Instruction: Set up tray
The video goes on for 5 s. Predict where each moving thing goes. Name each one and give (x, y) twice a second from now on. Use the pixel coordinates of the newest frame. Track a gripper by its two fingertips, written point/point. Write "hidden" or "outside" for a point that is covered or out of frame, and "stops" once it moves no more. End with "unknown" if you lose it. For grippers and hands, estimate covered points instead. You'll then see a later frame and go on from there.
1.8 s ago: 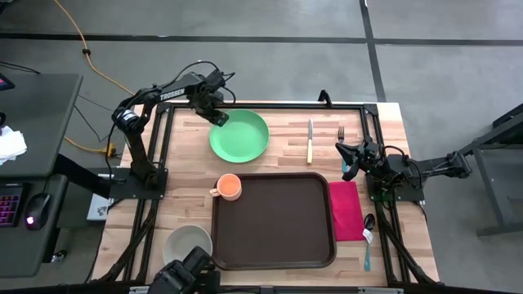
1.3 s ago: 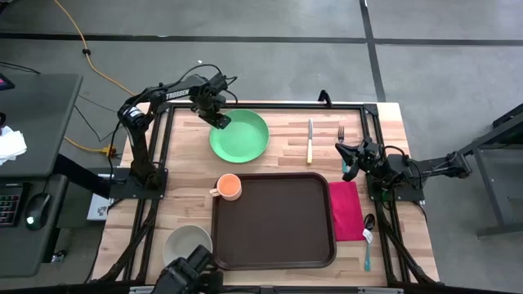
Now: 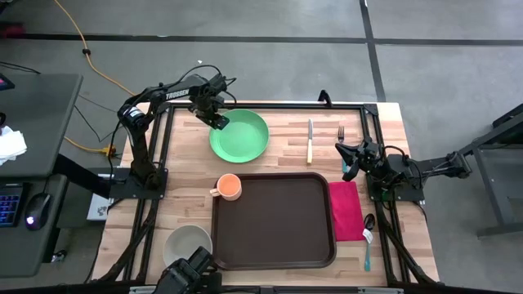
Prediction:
green plate: (239, 136) (239, 136) (239, 136) (239, 142) (246, 131) (248, 123) (250, 120) (254, 130) (262, 152) (267, 183) (267, 199)
robot's left gripper: (210, 125)/(216, 129) (210, 127)/(217, 131) (213, 129)/(217, 131) (218, 129)/(218, 129) (225, 117)/(225, 117) (225, 104)/(225, 104) (227, 103)/(227, 104) (233, 112)/(233, 112) (240, 130)/(240, 130) (245, 159)/(245, 159) (247, 180)/(247, 180)

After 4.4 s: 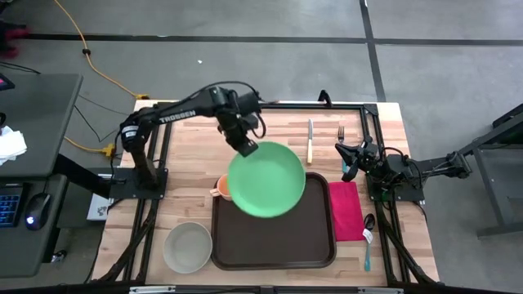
green plate: (266, 180) (267, 196) (269, 210) (271, 214) (273, 217) (271, 218) (267, 220) stops
robot's left gripper: (245, 153)/(245, 153) (247, 178)/(247, 178) (251, 181)/(251, 181) (252, 184)/(252, 184) (257, 188)/(257, 188) stops

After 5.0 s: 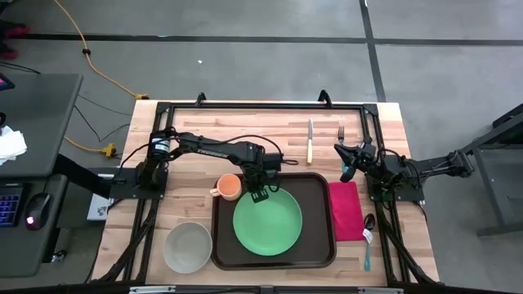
robot's left gripper: (255, 189)/(256, 192) (259, 186)/(260, 189) (261, 175)/(262, 178) (260, 169)/(261, 173) (251, 171)/(251, 175) (246, 189)/(247, 193) (236, 207)/(237, 211) (219, 232)/(220, 237) (202, 241)/(204, 245) (185, 229)/(188, 232) (174, 218)/(177, 222)

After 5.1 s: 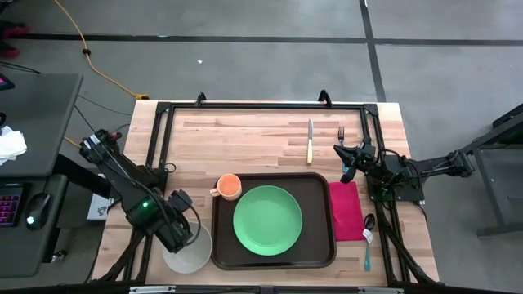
robot's left gripper: (174, 217)/(176, 221) (173, 215)/(175, 219) (172, 214)/(174, 218) (171, 216)/(174, 220) (171, 214)/(177, 224) (183, 214)/(187, 226) (184, 217)/(187, 229) (187, 221)/(190, 232) stops

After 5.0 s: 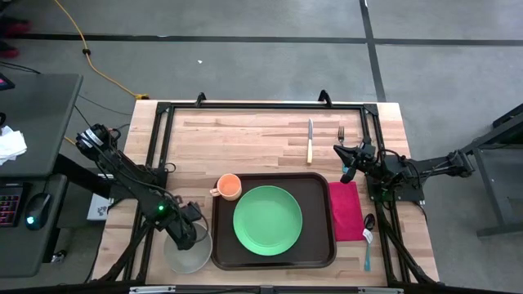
gray bowl: (188, 247) (188, 248) (188, 248) (189, 249) (189, 249) (190, 247) (189, 243) (190, 243) (195, 243) (199, 242) (215, 230)
robot's left gripper: (188, 222)/(190, 233) (186, 224)/(188, 235) (184, 225)/(187, 235) (184, 225)/(187, 234) (187, 230)/(187, 230) (186, 227)/(186, 227) (184, 225)/(184, 225) (187, 226)/(187, 226) (189, 225)/(189, 225) (193, 224)/(193, 224) (208, 212)/(208, 212)

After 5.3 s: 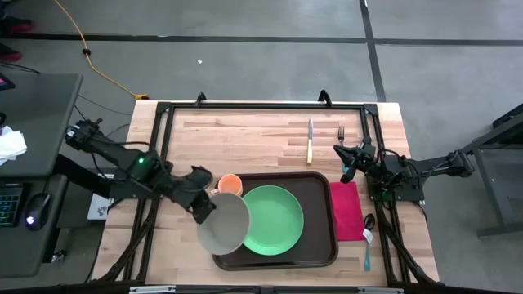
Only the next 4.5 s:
gray bowl: (224, 224) (234, 219) (239, 219) (241, 216) (247, 210) (253, 203) (256, 200) (260, 202) (266, 206) (268, 209)
robot's left gripper: (216, 206)/(216, 207) (226, 199)/(226, 199) (229, 201)/(229, 201) (229, 200)/(229, 200) (237, 193)/(237, 193) (246, 185)/(246, 185) (246, 184)/(247, 184) (250, 185)/(250, 185) (257, 189)/(258, 189) (258, 193)/(259, 193)

